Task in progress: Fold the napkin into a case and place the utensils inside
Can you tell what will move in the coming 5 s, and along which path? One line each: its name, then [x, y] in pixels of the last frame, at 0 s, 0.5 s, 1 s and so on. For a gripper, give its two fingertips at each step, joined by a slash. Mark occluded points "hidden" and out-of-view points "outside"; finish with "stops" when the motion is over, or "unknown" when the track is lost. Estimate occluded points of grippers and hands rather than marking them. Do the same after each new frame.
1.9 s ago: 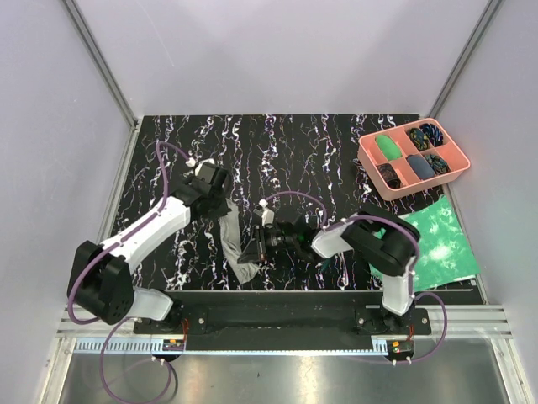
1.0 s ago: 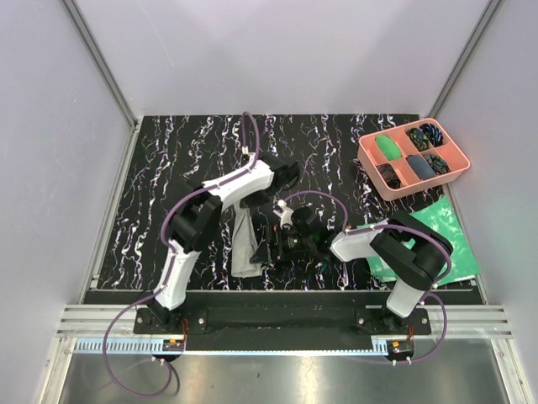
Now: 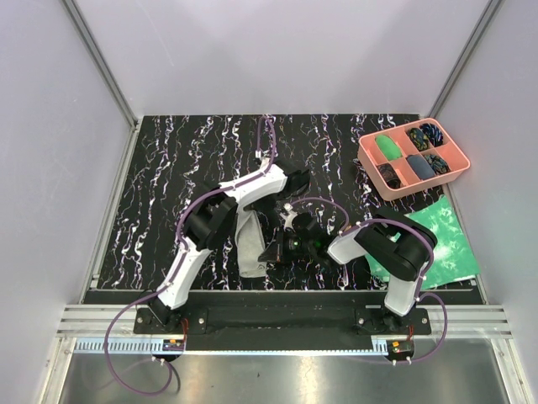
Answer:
grey cloth napkin: [250, 242] [254, 237] [256, 237] [259, 239] [260, 237] stops
robot's left gripper: [244, 208]/[252, 208] [242, 193]/[258, 194] [242, 207]/[242, 207] [254, 211]/[254, 211] [258, 209]/[258, 209] [255, 200]/[255, 200] [264, 202]/[264, 202] [266, 201]/[267, 201] [262, 200]/[264, 200] [261, 252]/[261, 252] [259, 257]/[266, 258]
robot's right gripper: [261, 259]/[261, 259] [265, 255]/[267, 255] [266, 252]/[272, 254] [273, 253]/[280, 254] [272, 257]/[279, 255] [270, 261]/[273, 260] [271, 264]/[274, 264] [275, 264]/[278, 264] [274, 254]/[287, 253] [290, 239]/[312, 242] [327, 236]/[350, 245]

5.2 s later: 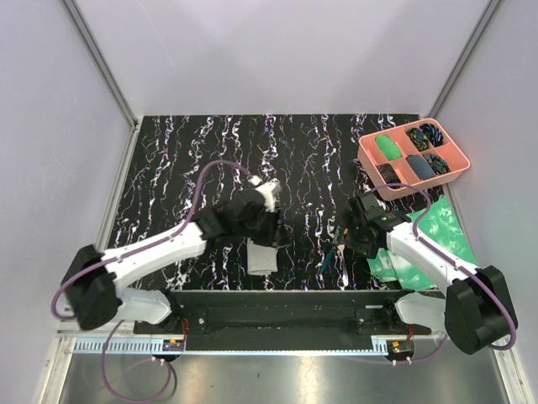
gold spoon with teal handle: [334, 250] [334, 250] [334, 250] [331, 234] [279, 224] [264, 251] [262, 248] [255, 214] [242, 214] [248, 226] [249, 234]
robot's left gripper: [281, 240]/[290, 242] [321, 259]/[332, 266] [330, 254]/[332, 255] [323, 243]/[323, 243] [269, 230]/[270, 230] [252, 259]/[253, 259] [244, 246]/[250, 254] [213, 219]/[230, 207] [222, 193]/[226, 188] [250, 199]/[251, 199] [253, 205]/[253, 205]
robot's right gripper: [334, 244]/[357, 253] [365, 219]/[392, 234] [371, 221]/[400, 236] [368, 214]/[397, 226] [327, 212]/[350, 210] [291, 237]/[297, 235] [283, 241]/[283, 241] [277, 220]/[277, 220] [257, 222]/[257, 222] [256, 247]/[257, 247] [259, 255]/[261, 255]

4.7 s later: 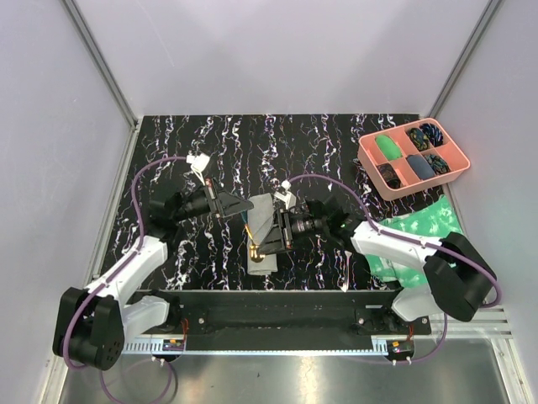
gold spoon with teal handle: [250, 234] [248, 235] [275, 253] [268, 253] [264, 254] [265, 254] [267, 254] [266, 246] [266, 232] [266, 227] [266, 226]
robot's left gripper: [252, 204]/[253, 204] [254, 203]/[254, 203] [236, 182]/[239, 181] [258, 197]/[258, 197] [265, 198]/[265, 198] stops
robot's right gripper: [258, 252]/[260, 253] [256, 255]/[256, 255] [278, 279]/[278, 279] [272, 280]/[272, 280] [266, 278]/[266, 278] [267, 277]/[267, 277] [269, 277]/[269, 277] [268, 270]/[268, 270] [268, 253]/[268, 253] [269, 249]/[269, 249] [270, 245]/[274, 250]

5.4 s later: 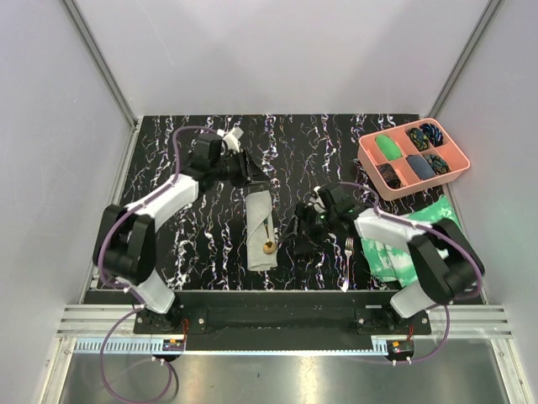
silver fork: [346, 264] [346, 264] [346, 264] [317, 242] [287, 219] [269, 218] [261, 236] [261, 240] [261, 243] stops
robot's left gripper: [266, 182]/[270, 180] [276, 216]/[280, 216] [275, 219]/[278, 220] [272, 231]/[283, 237] [273, 234]/[282, 237] [263, 241]/[263, 241] [250, 266]/[250, 266] [250, 268]/[250, 268] [250, 270]/[250, 270] [248, 275]/[248, 275] [247, 276]/[247, 276]
robot's right gripper: [280, 240]/[295, 250] [336, 268]/[362, 280] [339, 263]/[352, 268] [301, 235]/[301, 235] [275, 214]/[275, 214] [280, 205]/[294, 203] [280, 218]/[285, 204] [276, 231]/[277, 227] [273, 227]/[273, 222] [272, 235]/[273, 232] [271, 237]/[271, 237]

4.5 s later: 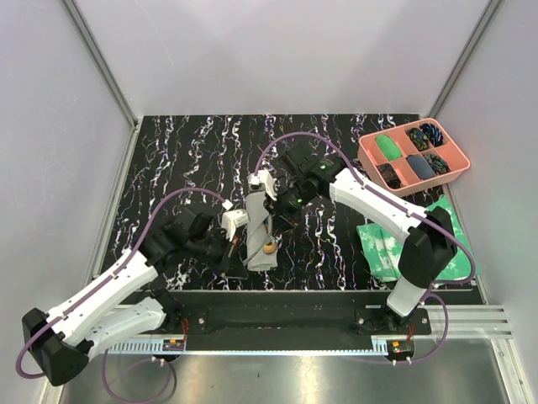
silver fork: [261, 247] [262, 247] [266, 253] [272, 255] [277, 247] [273, 242] [268, 238] [264, 233] [262, 231] [261, 229] [258, 226]
robot's left gripper: [248, 275]/[248, 275] [247, 276]/[247, 276] [225, 220]/[239, 223] [257, 200]/[260, 199] [270, 195]/[270, 195] [268, 201]/[268, 201] [261, 203]/[261, 203] stops
robot's right gripper: [272, 235]/[273, 232] [271, 237]/[271, 237] [285, 262]/[285, 262] [288, 264]/[288, 264] [287, 259]/[287, 259] [279, 259]/[279, 259] [271, 257]/[271, 257] [266, 253]/[266, 253] [264, 253]/[264, 253] [262, 250]/[262, 250] [256, 245]/[256, 245]

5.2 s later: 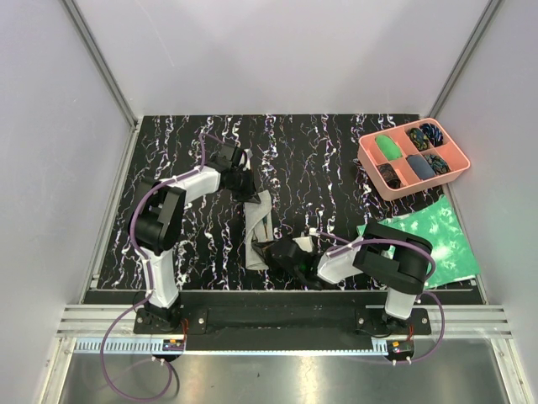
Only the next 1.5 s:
robot's left gripper: [260, 201]/[260, 201] [260, 200]/[260, 200] [254, 195]/[260, 193] [254, 233]/[266, 238]
robot's right gripper: [254, 244]/[254, 244] [248, 249]/[252, 257] [256, 245]/[268, 257] [293, 230]/[319, 233]

